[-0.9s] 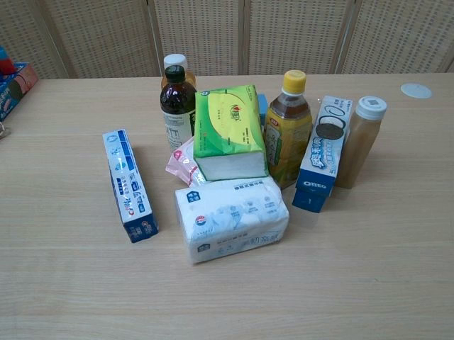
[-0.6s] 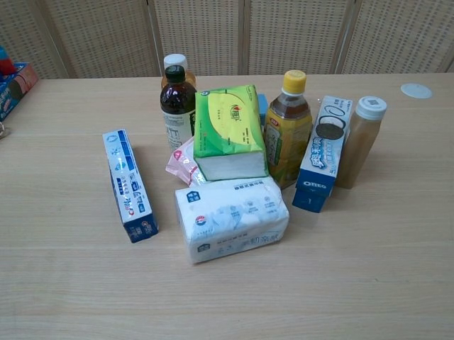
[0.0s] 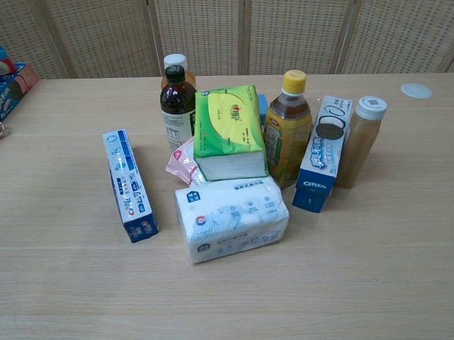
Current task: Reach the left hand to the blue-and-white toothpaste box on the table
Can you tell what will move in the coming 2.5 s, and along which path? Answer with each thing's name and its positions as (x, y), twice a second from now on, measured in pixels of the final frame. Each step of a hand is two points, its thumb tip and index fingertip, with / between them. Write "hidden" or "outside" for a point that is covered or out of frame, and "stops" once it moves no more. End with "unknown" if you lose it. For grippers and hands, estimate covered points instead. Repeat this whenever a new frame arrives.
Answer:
blue-and-white toothpaste box: (130, 186) (130, 186) (130, 186) (135, 190) (132, 177) (123, 155)
five-fingered robot hand: outside (29, 176)/(97, 115) (77, 174)/(139, 123) (99, 184)/(135, 149) (104, 176)/(125, 149) (94, 155)/(116, 127)

